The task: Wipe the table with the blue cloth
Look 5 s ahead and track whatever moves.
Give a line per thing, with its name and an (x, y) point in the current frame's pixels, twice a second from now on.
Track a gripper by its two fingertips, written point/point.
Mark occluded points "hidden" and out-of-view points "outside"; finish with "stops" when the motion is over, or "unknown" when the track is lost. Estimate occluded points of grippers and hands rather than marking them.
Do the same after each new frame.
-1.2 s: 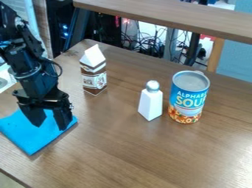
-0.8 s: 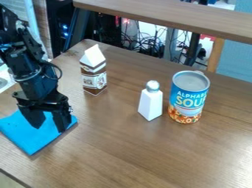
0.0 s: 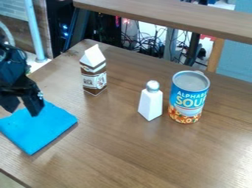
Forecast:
blue cloth: (36, 125) (36, 125) (46, 134) (75, 150) (109, 166) (124, 175) (125, 175) (108, 164) (92, 153) stops
black robot gripper: (11, 113)/(34, 116) (15, 121)/(37, 125) (25, 132)/(48, 137) (54, 146)/(77, 153) (87, 161)/(111, 172) (103, 170)/(129, 185) (89, 156)/(113, 165) (53, 130)/(77, 135) (16, 103)/(41, 105) (36, 112)/(62, 115) (62, 133)/(87, 141)

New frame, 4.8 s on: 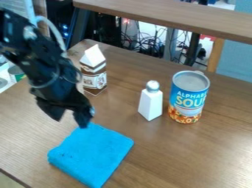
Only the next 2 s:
blue cloth: (92, 153) (95, 155) (112, 169) (133, 184) (135, 176)
black robot gripper: (58, 121)/(83, 128) (70, 148)/(95, 159) (88, 167)/(113, 183) (108, 184)/(138, 187) (112, 173)/(139, 187)

